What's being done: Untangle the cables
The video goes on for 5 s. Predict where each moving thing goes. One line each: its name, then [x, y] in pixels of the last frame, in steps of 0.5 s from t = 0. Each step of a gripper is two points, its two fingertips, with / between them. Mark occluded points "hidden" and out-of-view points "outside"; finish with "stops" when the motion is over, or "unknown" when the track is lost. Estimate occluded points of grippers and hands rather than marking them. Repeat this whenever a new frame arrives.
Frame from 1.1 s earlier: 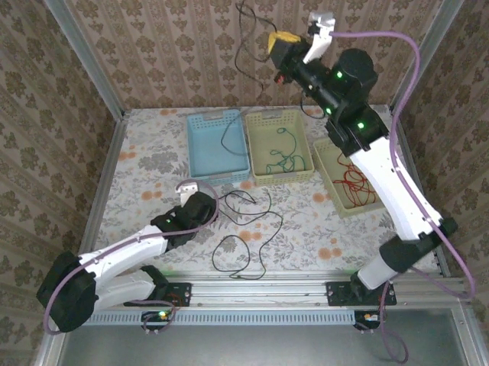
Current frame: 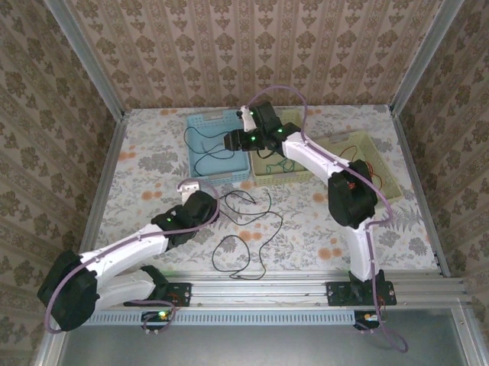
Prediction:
black cable: [241, 207] [241, 207] [241, 207] [238, 193] [233, 170] [228, 158] [222, 154] [219, 152] stops
black cable: [246, 242] [246, 242] [246, 242] [248, 242] [252, 244] [254, 244] [254, 244] [254, 244] [254, 244] [255, 241] [257, 237]
robot's left gripper: [190, 207]/[211, 203] [206, 201]/[222, 199] [213, 201]/[222, 200] [229, 198]/[229, 198] [221, 147]/[221, 147] [188, 110]/[188, 109] [194, 123]/[201, 123] [259, 190]/[274, 207] [268, 215]/[279, 236] [281, 207]/[289, 225] [281, 210]/[283, 213]
robot's right gripper: [226, 143]/[237, 142] [258, 156]/[271, 153] [277, 172]/[290, 170] [282, 172]/[295, 170] [286, 172]/[299, 170] [286, 173]/[299, 171] [286, 175]/[299, 172] [296, 174]/[309, 173] [304, 173]/[317, 173] [307, 173]/[320, 174] [310, 174]/[323, 175]

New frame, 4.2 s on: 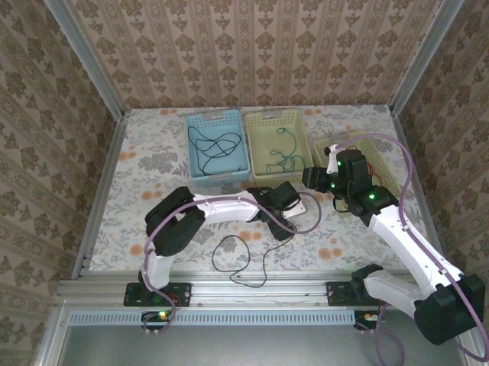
black cable: [254, 244] [256, 239] [258, 235] [254, 214] [225, 136] [201, 113] [219, 147] [221, 154] stops
robot's left gripper: [277, 210]/[287, 231] [280, 209]/[287, 224] [282, 211]/[282, 211] [263, 157]/[264, 157] [189, 62]/[189, 62] [198, 66]/[198, 66] [214, 130]/[224, 126] [171, 146]/[199, 140] [124, 191]/[151, 182] [135, 181]/[162, 176] [138, 177]/[165, 173]
robot's right gripper: [305, 172]/[319, 173] [308, 174]/[321, 175] [311, 173]/[324, 174] [309, 173]/[322, 175] [307, 172]/[319, 174] [306, 171]/[318, 173] [305, 172]/[317, 174] [328, 170]/[346, 175] [338, 173]/[367, 178] [333, 164]/[360, 167] [331, 165]/[358, 167]

